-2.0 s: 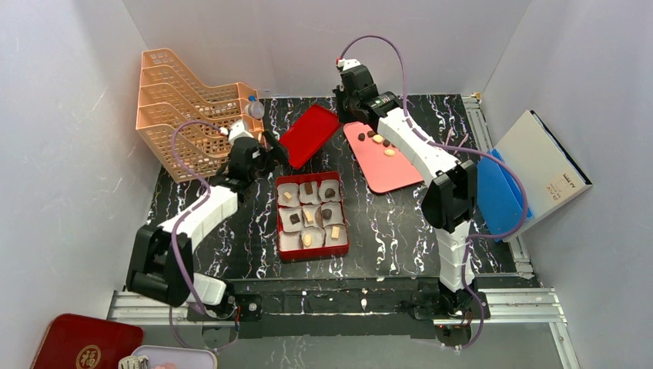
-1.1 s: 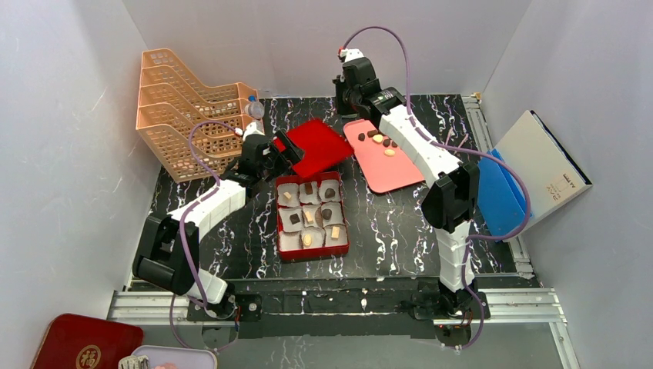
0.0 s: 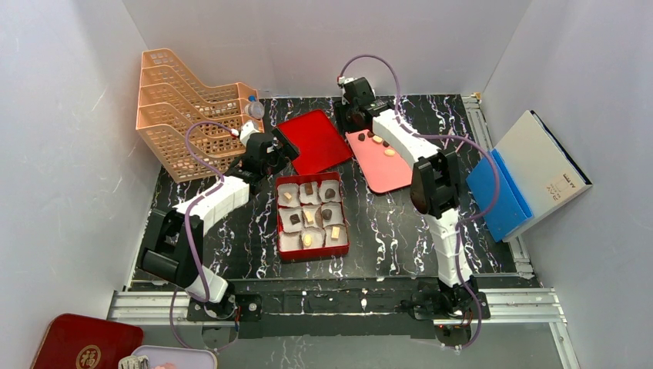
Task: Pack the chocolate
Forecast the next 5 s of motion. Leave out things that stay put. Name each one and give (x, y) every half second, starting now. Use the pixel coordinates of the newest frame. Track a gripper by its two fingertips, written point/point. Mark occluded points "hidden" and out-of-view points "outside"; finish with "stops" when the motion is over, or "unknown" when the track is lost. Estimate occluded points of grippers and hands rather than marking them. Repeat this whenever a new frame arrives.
red square lid: (313, 143) (313, 143) (313, 143) (313, 143) (313, 143) (313, 143) (313, 143) (312, 141) (310, 136) (311, 128) (311, 116)
robot's left gripper: (277, 163)/(296, 147) (274, 162)/(293, 146) (273, 166)/(292, 150) (272, 168)/(291, 151) (271, 168)/(289, 152) (270, 171)/(288, 155) stops
robot's right gripper: (339, 130)/(351, 127) (338, 128)/(348, 126) (336, 129)/(345, 127) (335, 138)/(344, 136) (336, 140)/(344, 137) (342, 136)/(343, 136) (342, 136)/(342, 136) (340, 131)/(340, 131) (339, 123)/(339, 123) (339, 112)/(339, 112) (340, 100)/(340, 100)

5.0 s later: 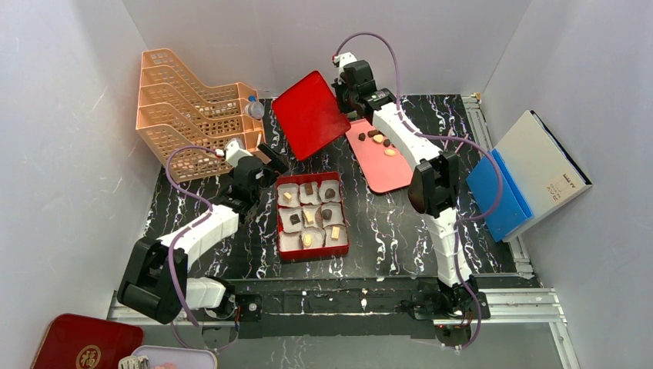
red square lid: (311, 115) (312, 101) (312, 103) (306, 110) (309, 117) (308, 125) (307, 125) (307, 132) (306, 135) (301, 133) (298, 136)
robot's left gripper: (266, 172)/(284, 155) (274, 160)/(292, 144) (279, 148)/(295, 133) (281, 142)/(297, 127) (283, 141)/(298, 127) (284, 143)/(297, 128) (288, 140)/(292, 135) (289, 132)/(290, 131) (289, 135)/(290, 134) (281, 134)/(281, 132) (275, 141)/(275, 139)
robot's right gripper: (340, 102)/(340, 102) (345, 89)/(345, 89) (346, 91)/(346, 91) (341, 99)/(341, 99) (343, 103)/(343, 103) (342, 113)/(342, 113) (342, 115)/(342, 115) (337, 117)/(344, 116) (329, 109)/(343, 107) (362, 127)/(381, 121) (379, 140)/(400, 125)

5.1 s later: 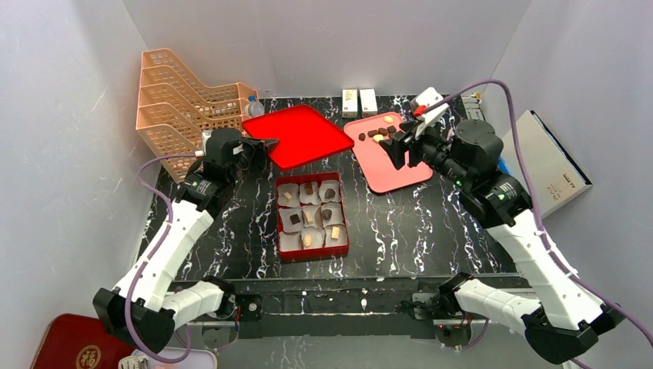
red square lid: (298, 137) (317, 141) (337, 145) (340, 146) (338, 150) (319, 143) (283, 123) (252, 109) (243, 108) (240, 111) (237, 114)
red box of chocolates: (311, 215) (311, 215) (311, 215) (311, 215) (311, 215) (311, 215) (311, 215) (311, 215) (312, 211) (314, 206) (315, 201)
robot's left gripper: (276, 141)/(276, 140) (302, 145)/(302, 143) (318, 142)/(318, 141) (323, 142)/(324, 141) (322, 151)/(322, 149) (311, 136)/(311, 135) (260, 120)/(261, 119) (230, 112)/(231, 111) (219, 116)/(220, 115) (215, 118)/(216, 117) (220, 123)/(221, 122)
robot's right gripper: (379, 140)/(399, 124) (370, 168)/(383, 147) (363, 173)/(374, 153) (340, 198)/(348, 175) (345, 184)/(355, 160) (347, 167)/(360, 145) (350, 163)/(369, 147) (335, 189)/(351, 180) (335, 197)/(349, 192) (340, 194)/(342, 194) (339, 175)/(339, 175)

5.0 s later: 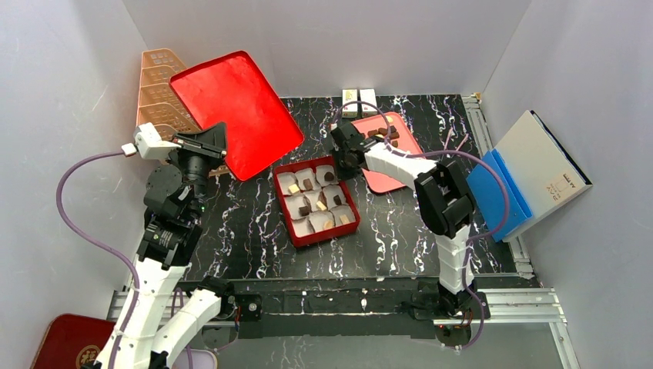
red square lid: (237, 114) (241, 118) (243, 120) (245, 121) (253, 121) (277, 125) (312, 129) (337, 133) (340, 151) (337, 153) (347, 139)
red box of chocolates: (315, 201) (321, 183) (324, 174) stops
robot's left gripper: (219, 122)/(220, 122) (223, 125)/(224, 125) (225, 126)/(226, 125) (226, 126)/(227, 125) (230, 125)/(230, 125) (235, 123)/(235, 122) (276, 130)/(277, 129) (311, 119)/(312, 118) (323, 130)/(324, 129) (322, 137)/(323, 136) (328, 128)/(329, 128)
robot's right gripper: (340, 179)/(340, 179) (338, 162)/(338, 162) (351, 158)/(351, 158) (345, 156)/(357, 156) (344, 147)/(357, 147) (369, 119)/(385, 116) (374, 148)/(386, 137) (356, 169)/(365, 155) (333, 159)/(343, 143) (325, 156)/(336, 142) (326, 159)/(336, 148)

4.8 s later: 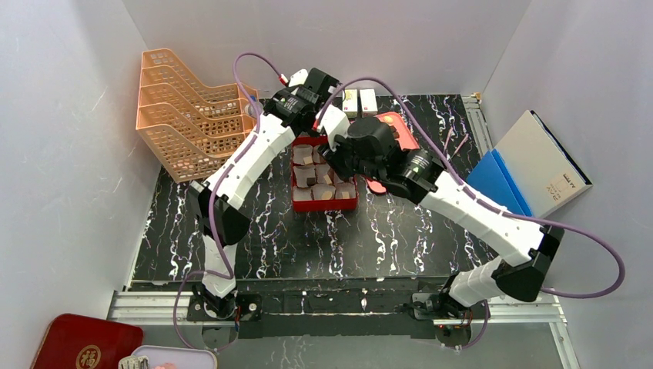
red square lid: (342, 146) (352, 131) (351, 127) (349, 127) (347, 128) (354, 136) (363, 144) (362, 138) (362, 137) (356, 145) (351, 151)
robot's left gripper: (329, 127)/(330, 127) (337, 120)/(338, 119) (336, 121)/(337, 120) (338, 121)/(339, 120) (321, 121)/(333, 105) (304, 118)/(314, 98) (308, 154)/(316, 135) (310, 177)/(315, 156) (313, 176)/(316, 154) (317, 170)/(322, 149) (321, 154)/(322, 148)
robot's right gripper: (327, 159)/(336, 148) (342, 156)/(353, 145) (339, 152)/(350, 141) (346, 147)/(348, 145) (347, 144)/(350, 142) (360, 140)/(363, 139) (369, 146)/(371, 146) (371, 140)/(373, 142) (376, 138)/(377, 140) (370, 147)/(371, 149) (369, 151)/(370, 153)

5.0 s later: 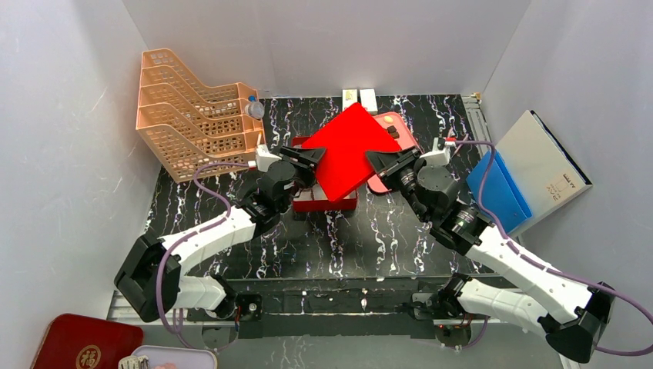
red square lid: (351, 151) (337, 149) (329, 156) (322, 159) (323, 153) (324, 153) (324, 155) (326, 159) (329, 164) stops
robot's left gripper: (322, 158)/(323, 148) (306, 143)/(306, 142) (300, 146)/(300, 145) (300, 139)/(300, 138) (301, 133)/(301, 132) (304, 131)/(304, 130) (305, 133)/(305, 132) (306, 139)/(306, 138) (309, 144)/(309, 143) stops
robot's right gripper: (368, 152)/(368, 153) (359, 152)/(362, 157) (348, 173)/(363, 185) (360, 171)/(378, 180) (363, 172)/(382, 179) (357, 163)/(375, 170) (351, 159)/(368, 166) (348, 157)/(364, 164) (348, 155)/(363, 162) (344, 151)/(359, 158) (342, 152)/(357, 158)

